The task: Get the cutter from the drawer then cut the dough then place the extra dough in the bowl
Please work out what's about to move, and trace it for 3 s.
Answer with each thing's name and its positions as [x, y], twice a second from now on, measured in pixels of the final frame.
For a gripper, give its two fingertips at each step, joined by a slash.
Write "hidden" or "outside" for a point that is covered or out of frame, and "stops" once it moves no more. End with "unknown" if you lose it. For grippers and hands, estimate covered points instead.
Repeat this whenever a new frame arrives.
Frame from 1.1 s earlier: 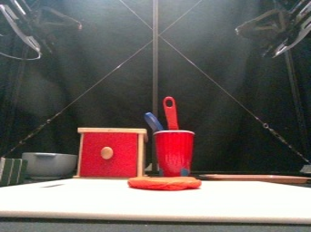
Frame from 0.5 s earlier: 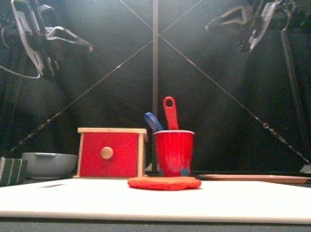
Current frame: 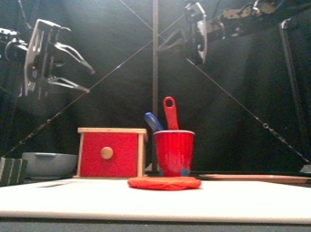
robot's left gripper: [84, 93]/[90, 68] [79, 120]/[94, 98] [81, 137]/[100, 117] [91, 151]/[111, 134] [93, 156]/[113, 141] [94, 155]/[111, 142] [90, 153]/[108, 139]
robot's right gripper: [159, 53]/[159, 53] [128, 88]/[128, 88] [120, 116]/[120, 117] [124, 127]/[124, 127] [125, 129]/[125, 129] stops

